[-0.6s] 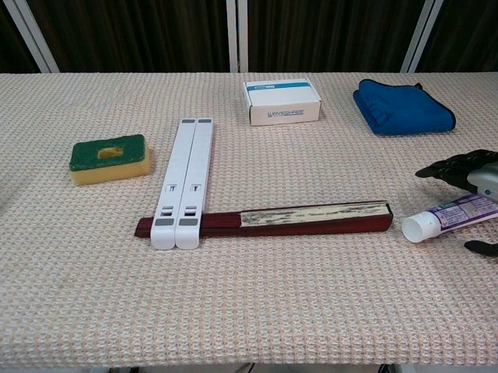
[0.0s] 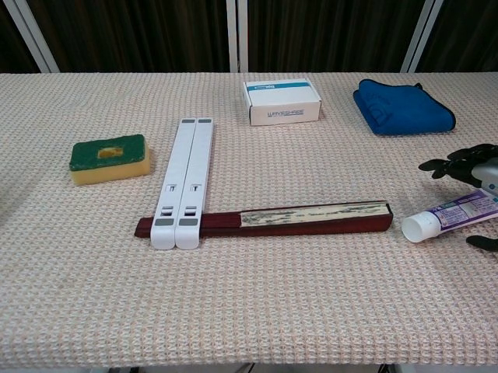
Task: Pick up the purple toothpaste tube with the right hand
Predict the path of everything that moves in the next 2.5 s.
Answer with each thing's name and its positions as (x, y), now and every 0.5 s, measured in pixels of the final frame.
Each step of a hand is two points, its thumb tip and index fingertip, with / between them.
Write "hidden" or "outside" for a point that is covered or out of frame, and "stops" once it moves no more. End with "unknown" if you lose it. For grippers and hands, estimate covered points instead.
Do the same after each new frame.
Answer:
purple toothpaste tube: (457, 215) (457, 214) (459, 194) (411, 153) (316, 135) (282, 148)
right robot hand: (467, 239)/(419, 167) (452, 232)/(426, 197) (452, 207)/(445, 182) (401, 164)/(397, 140) (304, 144)/(297, 123) (271, 157)/(261, 138)

